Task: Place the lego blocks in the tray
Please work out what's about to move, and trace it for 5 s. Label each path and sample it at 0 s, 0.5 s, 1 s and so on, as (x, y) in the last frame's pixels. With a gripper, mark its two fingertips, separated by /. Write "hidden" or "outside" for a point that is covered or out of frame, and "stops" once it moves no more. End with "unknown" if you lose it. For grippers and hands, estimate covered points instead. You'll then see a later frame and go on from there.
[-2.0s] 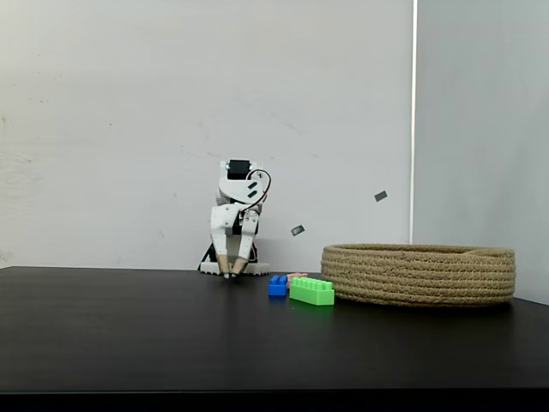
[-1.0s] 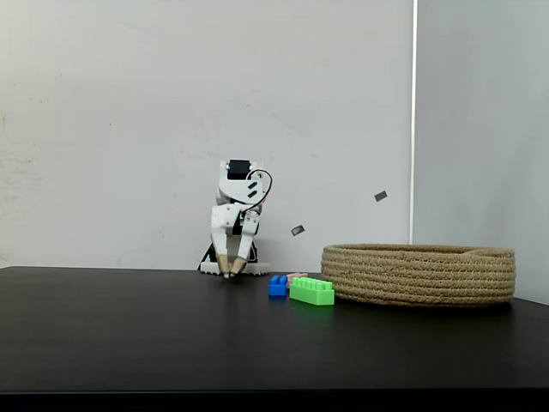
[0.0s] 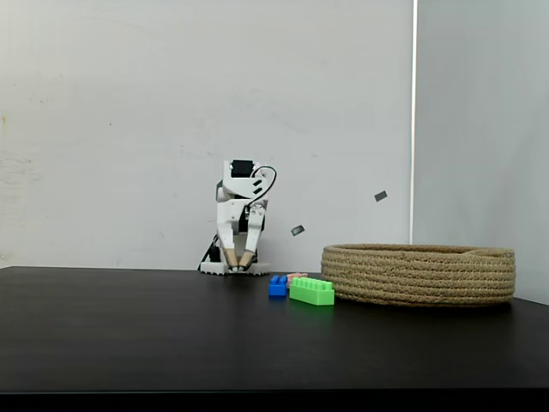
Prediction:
pink lego block: (297, 281) (297, 281) (297, 281) (297, 281) (297, 281) (295, 281) (274, 215) (369, 242) hidden hidden hidden
gripper: (244, 265)/(244, 265) (268, 240)/(262, 236) (275, 254)/(268, 252) (284, 270)/(277, 270) (290, 280)/(283, 281) (296, 282)/(293, 282) (275, 221)/(273, 218) (368, 205)/(373, 199) (326, 216)/(330, 202) (242, 245)/(232, 239) (260, 271)/(253, 270)

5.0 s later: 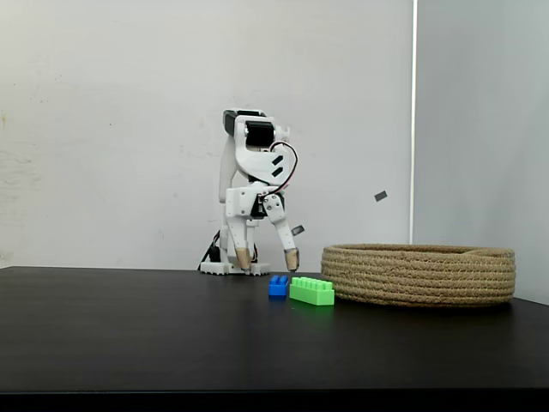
blue lego block: (278, 286) (276, 286) (266, 276) (340, 201) (404, 250) hidden hidden hidden hidden hidden hidden
green lego block: (311, 291) (311, 291) (311, 291) (311, 291) (311, 291) (311, 291) (311, 291) (311, 291) (311, 291) (309, 274) (304, 231)
gripper: (260, 271)/(253, 270) (269, 284)/(265, 285) (269, 284)/(268, 284) (337, 208)/(339, 203) (371, 222)/(385, 209) (285, 231)/(289, 219) (280, 262)/(284, 255) (292, 280)/(297, 274) (297, 290)/(302, 286) (301, 298)/(302, 297) (296, 259)/(297, 256)

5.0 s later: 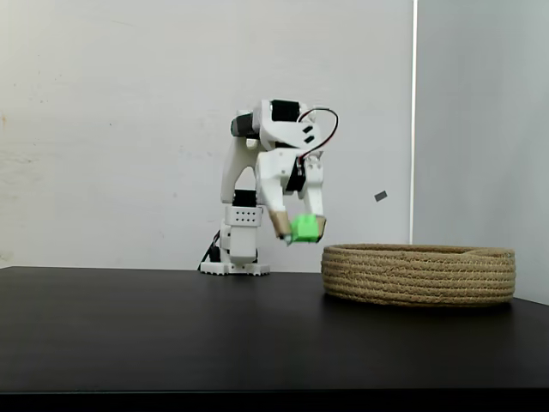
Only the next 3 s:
green lego block: (304, 228) (353, 247) hidden hidden hidden hidden hidden
gripper: (298, 251)/(299, 247) (359, 228)/(363, 224) (338, 225)/(346, 211) (271, 227)/(271, 227) (247, 268)/(247, 268) (245, 273)/(245, 273) (246, 273)/(246, 273)

